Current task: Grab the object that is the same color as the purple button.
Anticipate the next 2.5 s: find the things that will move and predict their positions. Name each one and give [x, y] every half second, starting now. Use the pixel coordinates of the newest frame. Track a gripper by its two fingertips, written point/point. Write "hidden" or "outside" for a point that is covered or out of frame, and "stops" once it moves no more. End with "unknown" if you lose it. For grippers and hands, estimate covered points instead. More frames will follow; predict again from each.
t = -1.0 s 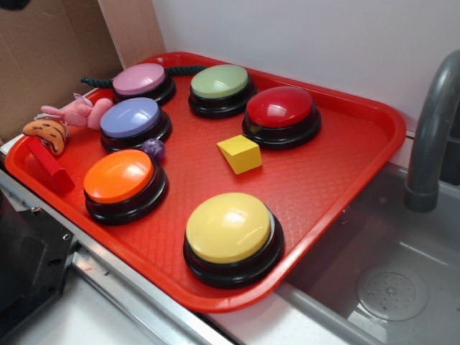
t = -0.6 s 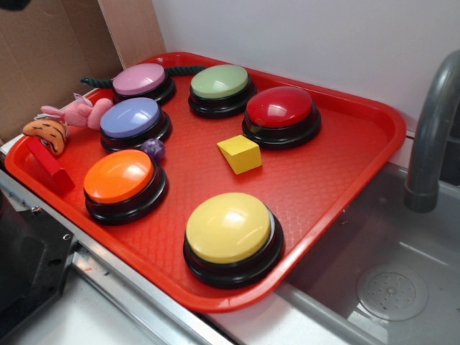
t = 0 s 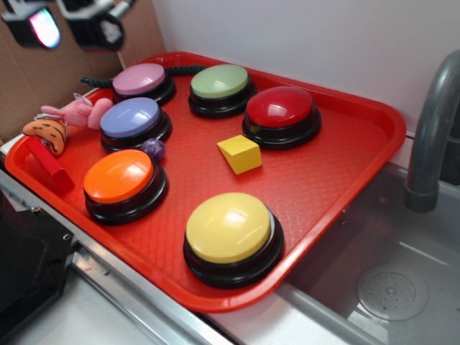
robot's right gripper: [53, 43]/[105, 42] [104, 98]/[159, 87] [125, 129]/[177, 116] [131, 148]/[182, 134] [143, 159]/[179, 150] [144, 159]/[178, 151]

